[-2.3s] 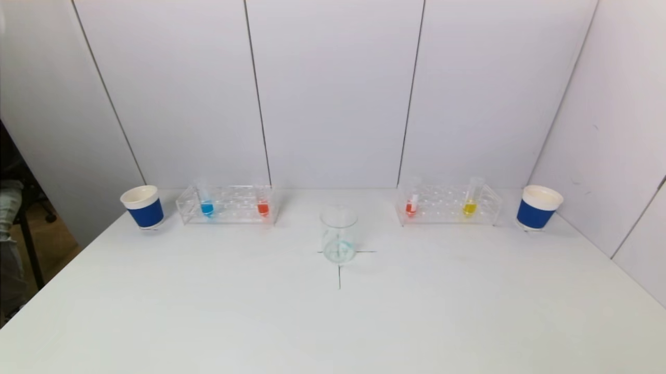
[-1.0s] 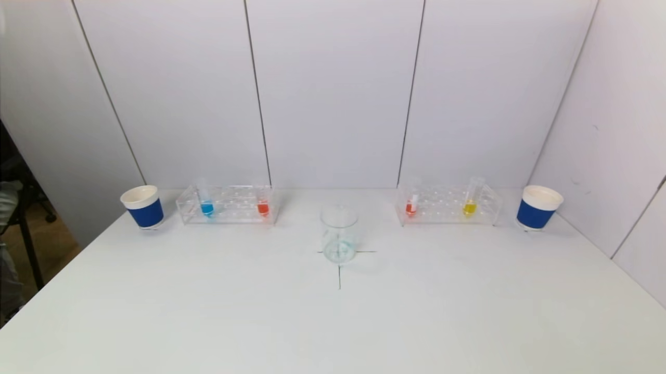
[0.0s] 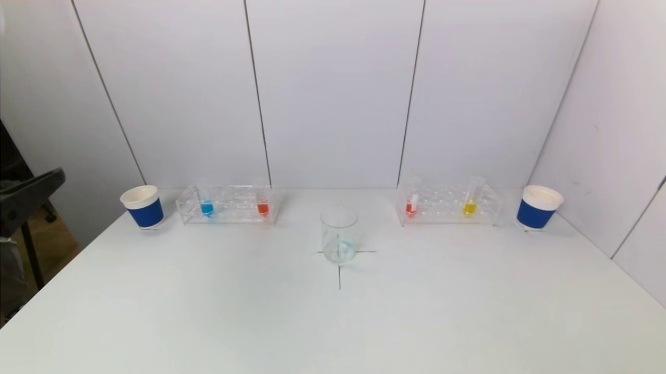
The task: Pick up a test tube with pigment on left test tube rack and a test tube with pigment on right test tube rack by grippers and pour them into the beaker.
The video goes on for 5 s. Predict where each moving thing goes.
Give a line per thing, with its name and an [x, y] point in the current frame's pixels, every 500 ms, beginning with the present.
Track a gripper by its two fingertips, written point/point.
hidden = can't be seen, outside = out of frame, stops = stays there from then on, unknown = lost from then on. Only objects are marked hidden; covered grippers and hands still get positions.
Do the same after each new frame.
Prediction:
robot's left gripper: outside/[54, 166] [82, 154]/[146, 157] [133, 168]/[183, 170] [161, 179]/[203, 181] [170, 185]/[209, 187] [172, 184]/[211, 186] [175, 179]/[214, 181] [178, 181]/[215, 183] stops

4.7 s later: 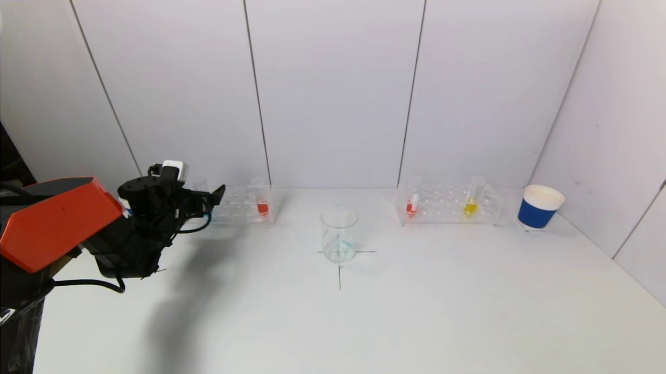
test tube with blue pigment: [205, 198] [205, 198] [204, 198] [203, 195] [201, 192] [200, 188] [206, 168] [212, 147] [222, 129] [255, 122] [288, 123]
robot's left gripper: [182, 179]/[219, 182] [182, 180]/[219, 183] [194, 181]/[207, 182] [196, 181]/[205, 181] [195, 180]/[204, 180] [192, 172]/[201, 172] [186, 154]/[195, 154] [188, 128]/[198, 128] [217, 105]/[227, 106] [250, 91]/[260, 93] [286, 98]/[295, 100]

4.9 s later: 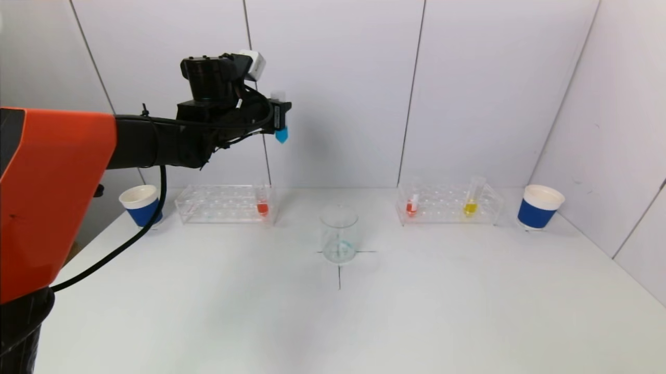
test tube with blue pigment: [280, 117] [309, 137] [322, 156] [326, 162] [324, 163] [321, 163] [318, 163] [320, 164] [322, 173] stops
robot's left gripper: [275, 94]/[285, 95] [311, 113]/[319, 115] [330, 133]/[336, 138] [335, 142]/[339, 150] [331, 144]/[334, 153] [330, 147]/[332, 157] [331, 150]/[331, 161] [331, 153]/[330, 164] [333, 163]/[333, 174] stops

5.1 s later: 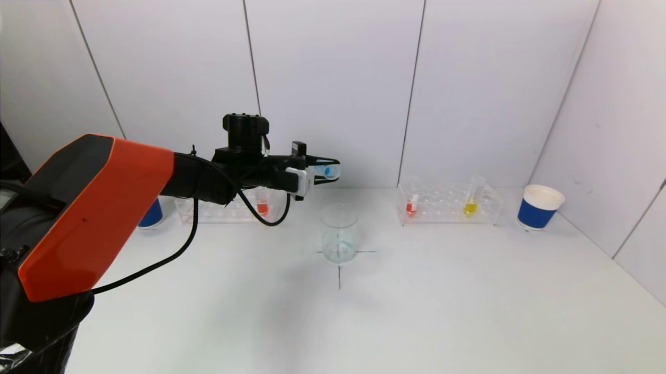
test tube with blue pigment: [326, 170] [329, 172] [333, 173] [332, 172] [331, 171] [331, 169] [330, 168] [330, 168] [331, 168] [333, 169] [327, 147]
robot's left gripper: [337, 159]/[336, 170] [342, 161]/[340, 172] [344, 165]/[342, 175] [343, 162]/[341, 172] [341, 161]/[339, 171] [340, 161]/[338, 170] [340, 161]/[338, 169] [341, 157]/[338, 166] [342, 156]/[339, 165] [342, 164]/[339, 173] [339, 137]/[339, 148]

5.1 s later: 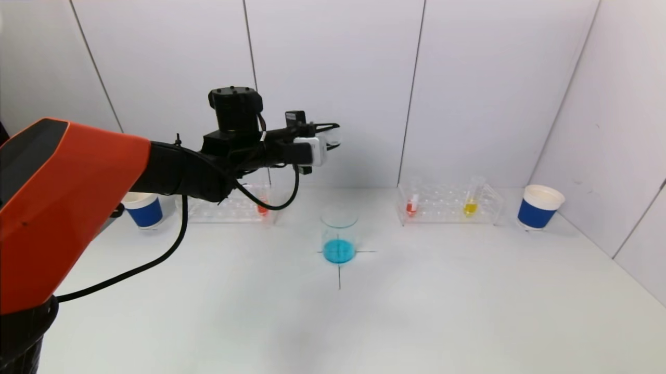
test tube with blue pigment: [325, 136] [305, 94] [272, 62] [220, 65] [179, 77] [138, 85] [128, 104] [119, 123] [114, 142] [126, 165] [136, 183]
robot's left gripper: [337, 123]/[338, 135] [319, 71]/[325, 83] [276, 35]/[286, 43] [218, 36]/[230, 41] [173, 50]/[186, 53] [129, 60]/[142, 61] [103, 76]/[116, 77] [100, 98]/[113, 99] [102, 120]/[114, 119] [114, 141]/[125, 140] [125, 162]/[135, 161]

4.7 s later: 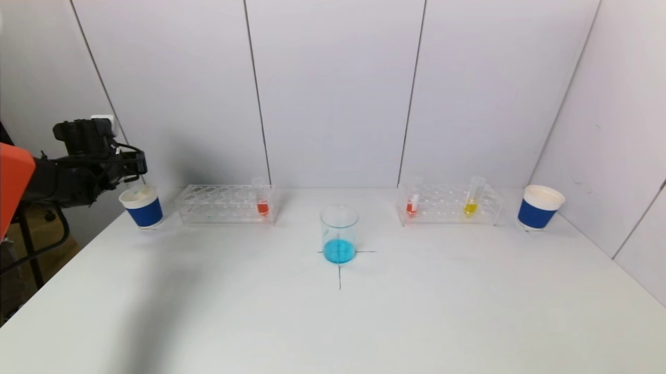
test tube with blue pigment: [133, 176] [138, 190] [139, 193] [140, 195] [141, 198] stops
robot's left gripper: [120, 153]/[131, 152] [126, 167]/[137, 166] [128, 174]/[138, 173] [128, 173]/[139, 172] [117, 174]/[149, 171] [96, 150]/[143, 146] [54, 114]/[119, 112] [1, 144]/[87, 143] outside outside outside

